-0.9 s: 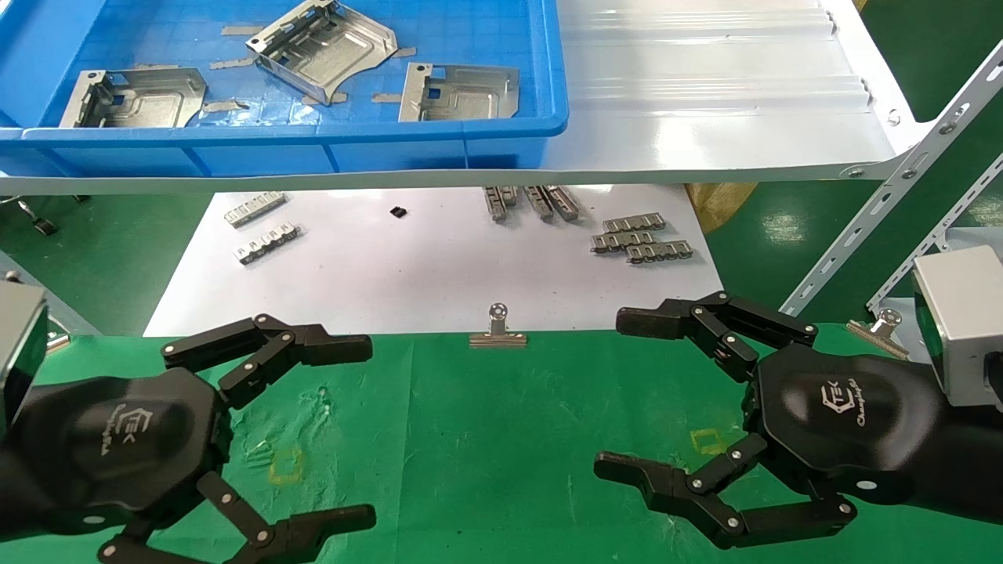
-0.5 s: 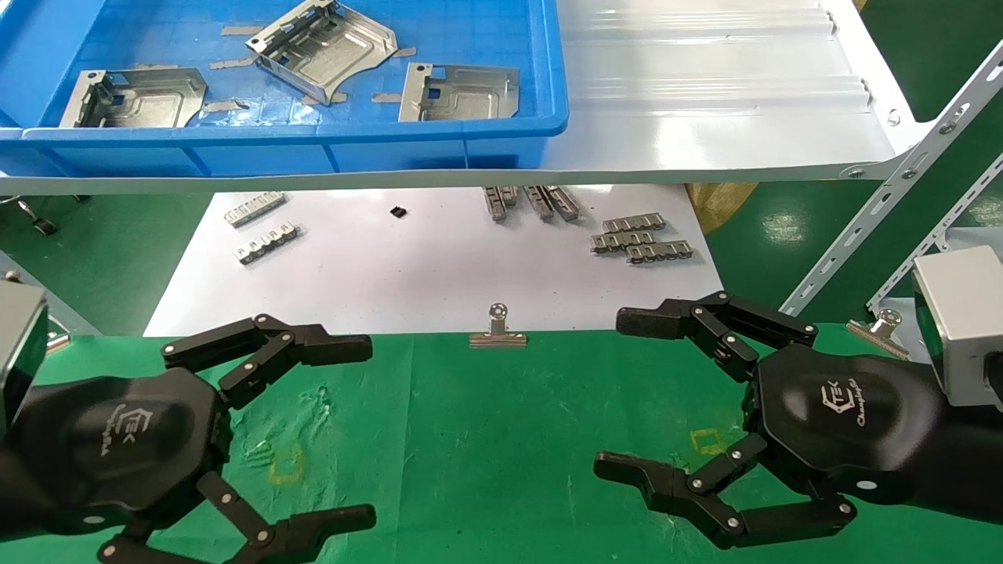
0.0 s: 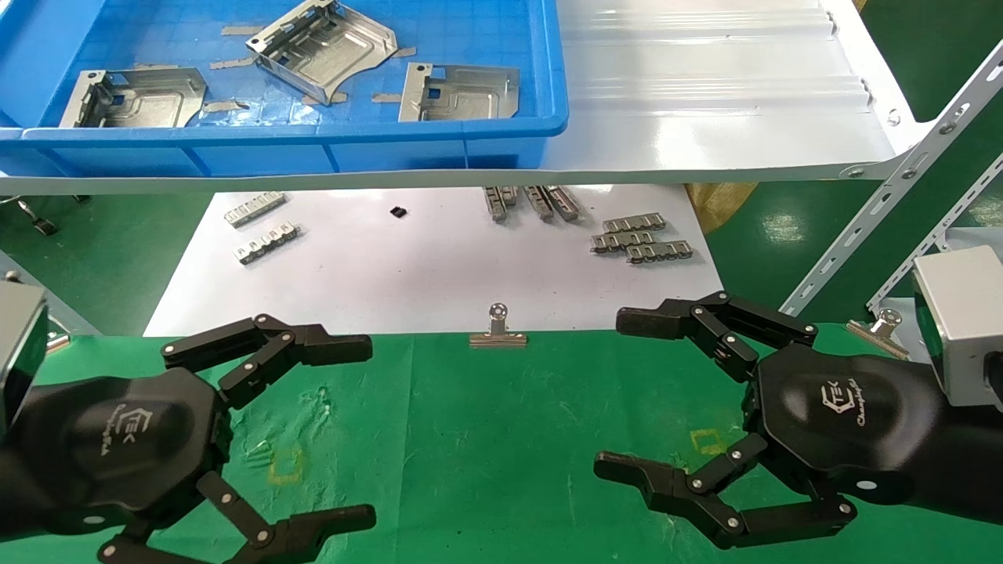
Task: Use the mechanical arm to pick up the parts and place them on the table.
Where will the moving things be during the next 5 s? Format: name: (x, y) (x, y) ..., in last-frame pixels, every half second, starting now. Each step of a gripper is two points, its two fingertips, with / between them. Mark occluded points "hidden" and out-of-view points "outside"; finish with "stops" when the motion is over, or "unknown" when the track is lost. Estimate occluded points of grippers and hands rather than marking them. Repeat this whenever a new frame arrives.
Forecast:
silver metal bracket: (323, 49) (323, 49) (323, 49) (323, 49) (323, 49) (323, 49) (323, 49) (323, 49) (332, 48) (378, 44) (368, 206)
left gripper: (370, 348)/(373, 515) (370, 348)/(373, 515) (370, 348)/(373, 515) (370, 348)/(373, 515) (386, 226)/(400, 389) outside (320, 14)/(313, 28) (318, 18)/(313, 30) (327, 19)/(323, 28) (380, 5)/(379, 13) (390, 142)/(389, 154)
right gripper: (617, 321)/(596, 464) (606, 332)/(587, 444) (594, 343)/(579, 425) (583, 363)/(575, 398) (581, 374)/(580, 385) (581, 374)/(580, 385) (583, 363)/(575, 399) (599, 342)/(584, 431) (612, 324)/(591, 457) stops

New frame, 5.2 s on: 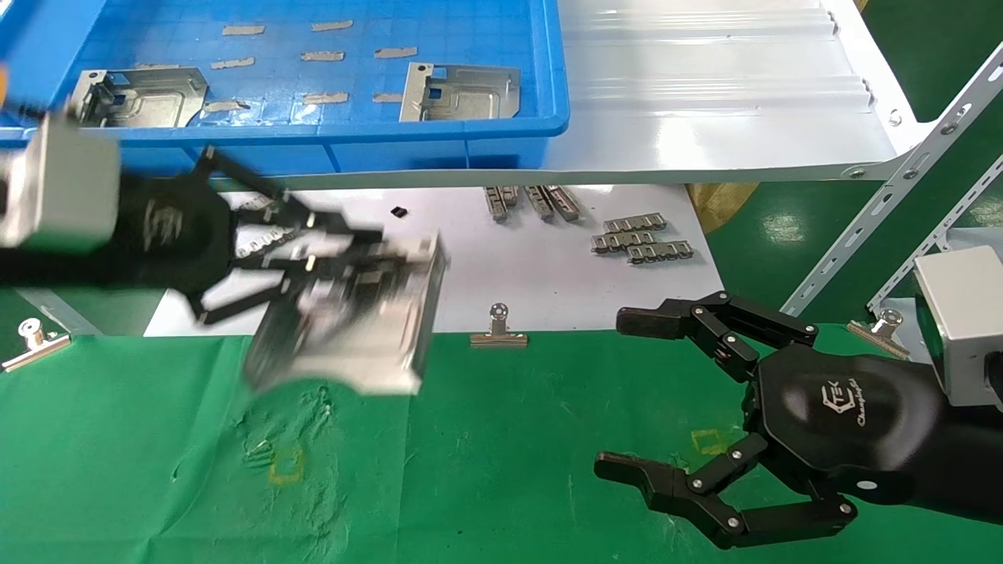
silver metal bracket: (349, 315) (274, 476) (276, 467) stops
left gripper: (382, 237)/(381, 252) (310, 417)/(307, 434) (304, 412)/(303, 434) (301, 399)/(303, 445) (297, 381)/(304, 461) (316, 360)/(327, 457) (338, 342)/(351, 452) (354, 335)/(366, 464) (362, 339)/(370, 485) (368, 347)/(373, 508) (371, 351)/(375, 522)

